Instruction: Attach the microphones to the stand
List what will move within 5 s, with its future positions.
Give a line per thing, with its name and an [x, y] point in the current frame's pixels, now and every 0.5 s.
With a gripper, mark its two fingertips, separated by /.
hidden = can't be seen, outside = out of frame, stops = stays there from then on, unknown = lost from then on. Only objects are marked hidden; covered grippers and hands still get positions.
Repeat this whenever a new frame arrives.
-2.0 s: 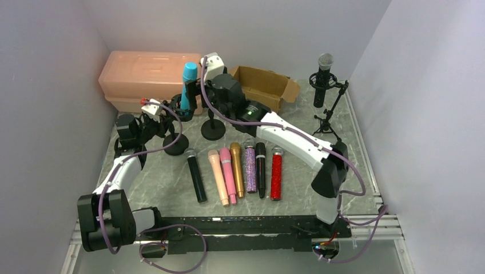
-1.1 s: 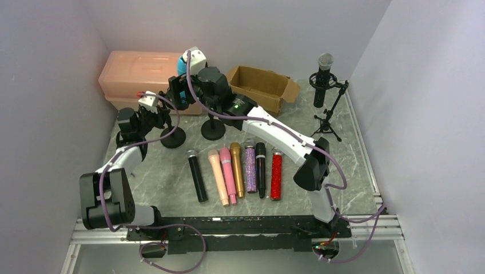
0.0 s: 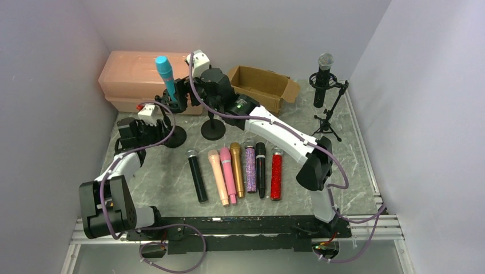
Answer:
round-base stand with clip: [212, 114] [212, 114] [212, 114] [214, 113] [217, 112] [220, 111] [201, 138] [182, 161] [171, 167] [175, 167] [186, 165]
black microphone with silver head: [197, 176] [197, 176] [197, 176] [197, 176] [197, 176] [197, 176] [197, 176] [197, 176] [197, 176] [200, 175] [207, 173]
robot's left gripper: [162, 131]/[171, 132] [155, 132]/[170, 133] [143, 128]/[161, 128] [145, 138]/[164, 140] [144, 140]/[162, 141] [141, 136]/[160, 137] [138, 136]/[158, 135] [124, 131]/[147, 127] [106, 134]/[131, 126] [112, 133]/[137, 126] [118, 132]/[142, 127]
robot's right gripper: [175, 95]/[194, 85] [179, 95]/[199, 85] [203, 87]/[223, 78] [202, 94]/[221, 85] [208, 94]/[217, 90] [214, 88]/[224, 83] [187, 120]/[195, 110] [158, 147]/[164, 136] [148, 150]/[154, 139] [163, 147]/[169, 138] [176, 149]/[181, 139]

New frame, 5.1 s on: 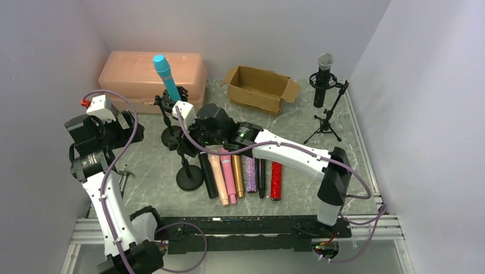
purple glitter microphone: [250, 167] [250, 167] [250, 167] [250, 167] [250, 167] [250, 167] [250, 167] [239, 141] [226, 109] [200, 114] [183, 114]
robot's left gripper: [119, 132]/[142, 127] [124, 132]/[146, 127] [127, 133]/[149, 128] [125, 130]/[148, 129] [129, 133]/[152, 133] [135, 134]/[158, 136] [133, 131]/[156, 134] [135, 122]/[158, 129] [153, 114]/[169, 127] [177, 125]/[186, 141] [183, 126]/[190, 143]
robot's right gripper: [178, 149]/[184, 139] [183, 150]/[188, 140] [182, 151]/[192, 134] [236, 131]/[252, 126] [248, 156]/[257, 154] [245, 154]/[256, 153] [245, 160]/[256, 159] [246, 154]/[255, 153] [217, 101]/[228, 100] [181, 117]/[191, 112] [168, 111]/[179, 105]

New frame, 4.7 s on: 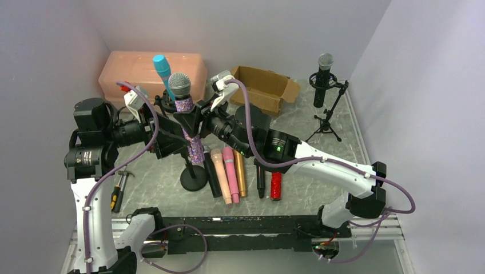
purple glitter microphone: [187, 117] [178, 111] [177, 106] [182, 109] [188, 115] [211, 109] [215, 111] [213, 113] [202, 115] stops
robot's left gripper: [181, 126]/[189, 141] [185, 127]/[190, 145] [187, 131]/[189, 138] [185, 130]/[188, 137] [179, 124]/[188, 146] [178, 133]/[182, 160] [188, 135]/[186, 162] [188, 140]/[189, 153] [182, 135]/[190, 158] [183, 136]/[187, 163] [183, 140]/[185, 164]
robot's right gripper: [175, 113]/[186, 107] [165, 106]/[176, 100] [164, 103]/[175, 96] [166, 110]/[181, 97] [173, 117]/[182, 110] [207, 111]/[216, 104] [206, 118]/[215, 111] [201, 111]/[210, 105] [188, 113]/[199, 108] [186, 112]/[197, 107] [191, 115]/[201, 110]

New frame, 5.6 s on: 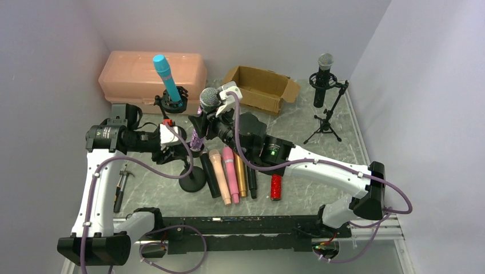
purple glitter microphone: [203, 119] [202, 124] [200, 127] [199, 127] [200, 126] [199, 125] [199, 130] [196, 140] stops
robot's left gripper: [184, 143]/[185, 155] [183, 144]/[185, 153] [182, 139]/[186, 153] [178, 136]/[184, 159] [177, 135]/[184, 158] [179, 134]/[185, 156] [182, 141]/[183, 147] [179, 138]/[184, 152] [175, 132]/[184, 154] [166, 131]/[180, 151] [158, 134]/[176, 150]
robot's right gripper: [190, 115]/[200, 110] [190, 123]/[201, 118] [186, 127]/[196, 122] [183, 132]/[199, 123] [190, 118]/[208, 107] [191, 117]/[203, 109] [190, 121]/[201, 113] [186, 133]/[197, 125] [184, 140]/[203, 121] [203, 158]/[209, 135] [192, 153]/[198, 131]

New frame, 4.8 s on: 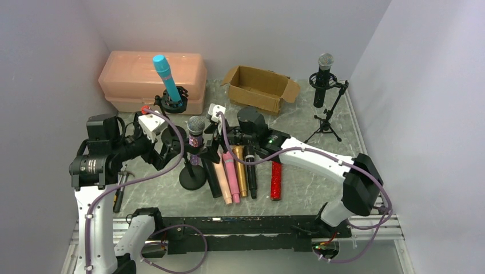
round-base stand with clip: [191, 164] [191, 164] [187, 161] [193, 139] [206, 114] [223, 108] [227, 110] stops
purple glitter microphone: [196, 140] [194, 139] [187, 133] [199, 111] [215, 89] [224, 86] [232, 91] [236, 92] stops
black microphone with silver head: [211, 172] [211, 172] [210, 172] [209, 172] [206, 173] [201, 174] [199, 176] [200, 175] [203, 174] stops
robot's left gripper: [161, 133]/[178, 151] [152, 133]/[172, 146] [143, 130]/[166, 141] [141, 127]/[165, 137] [143, 129]/[166, 140] [149, 140]/[170, 151] [155, 145]/[174, 156] [157, 140]/[176, 151] [152, 142]/[171, 147] [155, 141]/[174, 146] [154, 132]/[173, 135]
robot's right gripper: [197, 155]/[204, 133] [189, 153]/[193, 137] [181, 146]/[186, 136] [183, 138]/[190, 128] [207, 96]/[217, 89] [217, 96]/[227, 90] [220, 100]/[238, 92] [239, 105]/[262, 98] [306, 129]/[326, 138] [327, 138]/[346, 152] [325, 132]/[344, 143]

